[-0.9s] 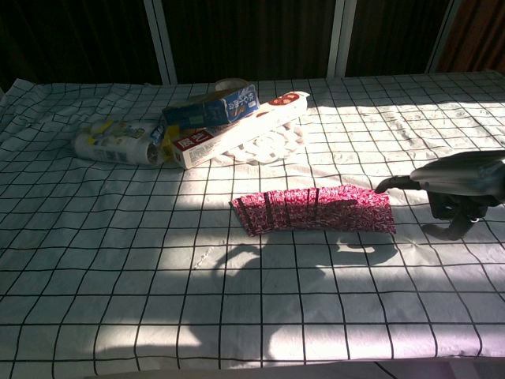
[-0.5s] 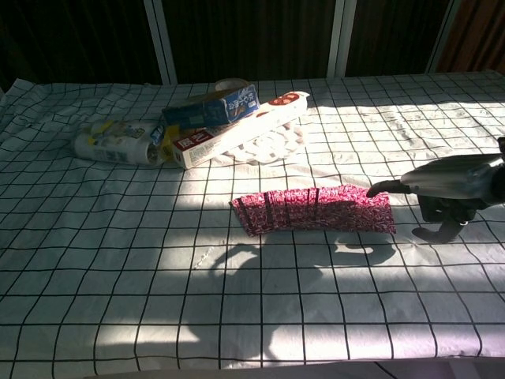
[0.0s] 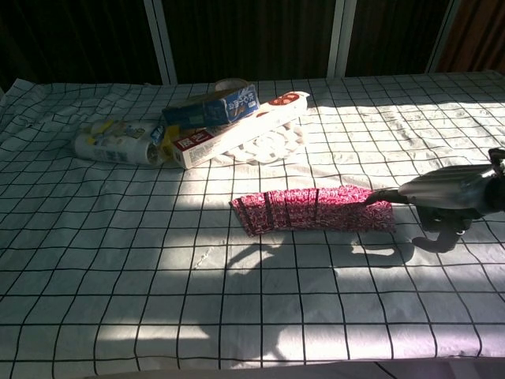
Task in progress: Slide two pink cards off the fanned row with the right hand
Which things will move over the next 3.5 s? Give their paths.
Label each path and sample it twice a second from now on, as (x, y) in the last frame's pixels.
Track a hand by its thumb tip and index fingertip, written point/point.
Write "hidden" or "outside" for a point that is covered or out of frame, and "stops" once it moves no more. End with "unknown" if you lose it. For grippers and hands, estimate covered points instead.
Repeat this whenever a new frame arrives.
pink patterned playing card: (376, 212) (392, 220) (434, 244) (454, 251) (458, 252) stops
pink patterned playing card: (372, 211) (372, 211) (372, 211) (372, 211) (371, 210) (391, 199) (440, 188) (443, 187)
five-fingered robot hand: (413, 241)/(365, 203) (435, 253)/(380, 212) (483, 277)/(413, 231) (450, 244)/(393, 201) (417, 246)/(366, 206) (429, 238)/(381, 200) (473, 225)/(428, 188) (496, 178)/(448, 131)

